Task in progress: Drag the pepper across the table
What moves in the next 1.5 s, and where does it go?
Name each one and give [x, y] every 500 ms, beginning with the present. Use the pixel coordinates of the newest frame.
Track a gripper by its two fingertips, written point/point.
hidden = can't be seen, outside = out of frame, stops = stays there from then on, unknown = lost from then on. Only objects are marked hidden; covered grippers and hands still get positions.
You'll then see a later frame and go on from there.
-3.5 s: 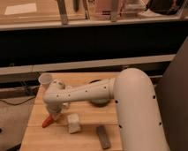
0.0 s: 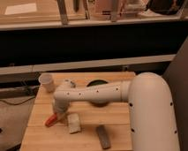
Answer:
red pepper: [52, 120] [54, 119] [57, 116] [63, 113]
robot's right gripper: [57, 115]/[56, 114] [58, 114]/[58, 113] [61, 111]/[61, 110] [67, 109]/[66, 108]

